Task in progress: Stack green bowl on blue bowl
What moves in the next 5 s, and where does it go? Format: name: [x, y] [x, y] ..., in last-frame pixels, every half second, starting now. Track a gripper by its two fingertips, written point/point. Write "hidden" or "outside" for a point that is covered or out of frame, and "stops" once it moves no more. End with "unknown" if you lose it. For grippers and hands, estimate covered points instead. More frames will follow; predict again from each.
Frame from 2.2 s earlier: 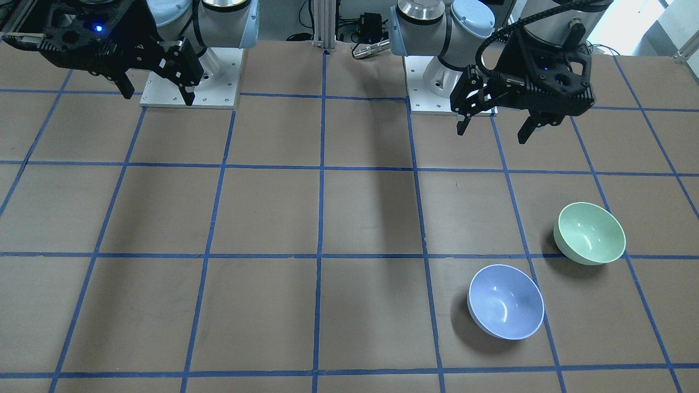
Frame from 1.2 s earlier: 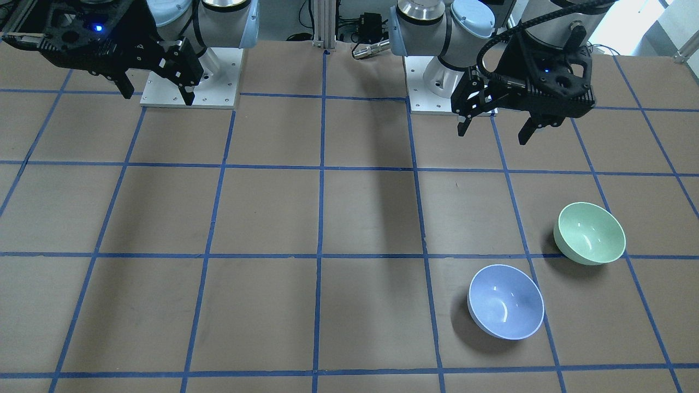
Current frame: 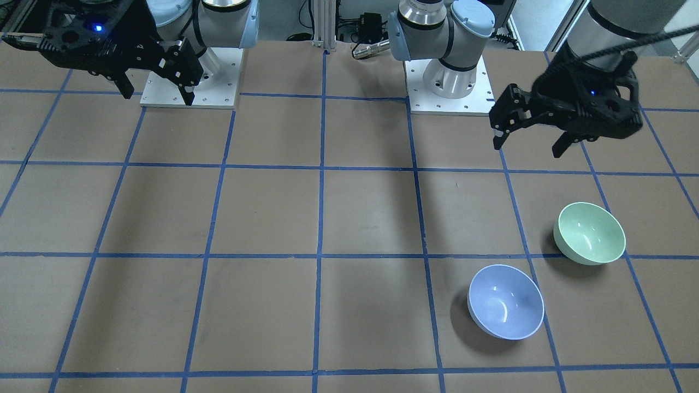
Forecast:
robot's left gripper: [549, 154]/[495, 146] [592, 178]/[546, 174] [612, 204]/[571, 203] [635, 216]/[598, 217] [636, 237]/[600, 235] [626, 241]/[593, 237] [617, 241]/[592, 238] [611, 242]/[591, 240] [603, 241]/[589, 239] [595, 239]/[591, 238] [600, 237]/[595, 237]

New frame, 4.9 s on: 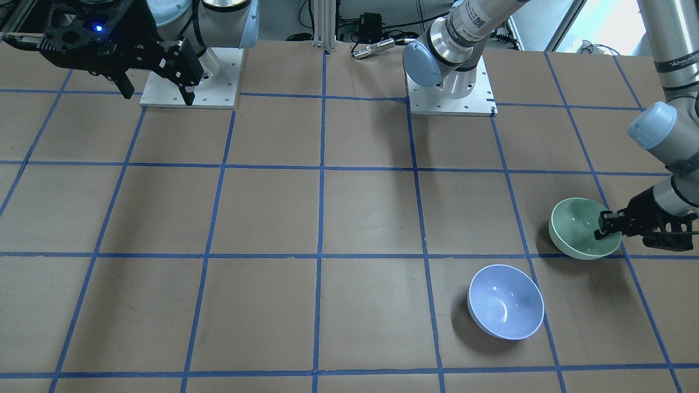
green bowl: [585, 228] [593, 227] [600, 226] [603, 227] [579, 242] [560, 260] [548, 279] [538, 284] [527, 290] [515, 297] [509, 300]
robot's left gripper: [598, 238]/[594, 237] [603, 236]/[600, 235] [608, 235]/[605, 234] [617, 237]/[614, 236] [597, 250]/[594, 249] [571, 267]/[568, 266] [561, 286]/[558, 286] [547, 291]/[544, 291] [542, 288]/[539, 289] [547, 288]/[533, 288] [557, 283]/[532, 285]

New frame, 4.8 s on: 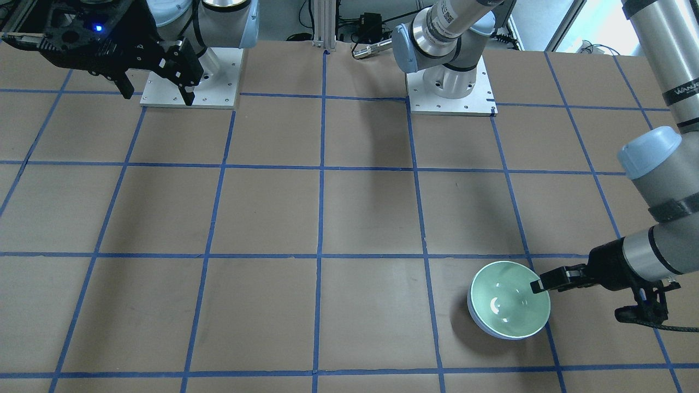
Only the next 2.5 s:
robot's left gripper: [556, 286]/[533, 288] [554, 270]/[521, 272] [529, 228]/[479, 228] [516, 176]/[463, 174] [517, 166]/[463, 164] [518, 164]/[464, 161]

